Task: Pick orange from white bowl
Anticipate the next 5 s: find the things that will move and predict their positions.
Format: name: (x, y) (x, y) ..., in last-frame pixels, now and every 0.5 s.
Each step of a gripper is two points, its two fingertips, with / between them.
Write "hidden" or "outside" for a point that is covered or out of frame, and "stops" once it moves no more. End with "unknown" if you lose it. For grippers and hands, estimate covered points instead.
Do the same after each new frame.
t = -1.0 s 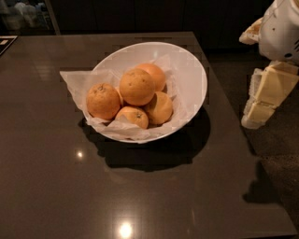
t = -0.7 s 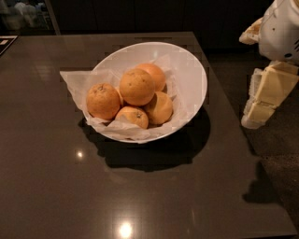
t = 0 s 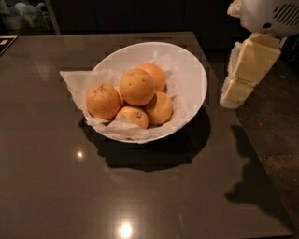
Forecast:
white gripper with yellow fingers: (229, 104)/(231, 12) (219, 95)/(223, 3) (203, 88)/(204, 1) (192, 84)/(191, 1) (183, 84)/(182, 10) (174, 85)/(173, 23) (168, 87)/(165, 31) (162, 90)/(158, 40) (156, 95)/(153, 48) (149, 98)/(148, 54) (144, 101)/(144, 59)

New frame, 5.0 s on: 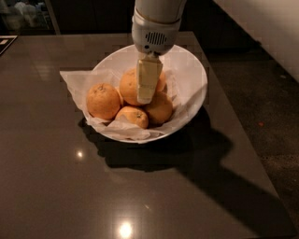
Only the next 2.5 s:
speckled orange: (137, 87) (137, 87) (137, 87) (137, 87) (134, 79) (131, 71)
white gripper with yellow fingers: (144, 101)/(144, 59) (140, 105)/(141, 65) (140, 105)/(141, 70) (140, 103)/(142, 73) (139, 97)/(141, 63) (137, 91)/(139, 54)

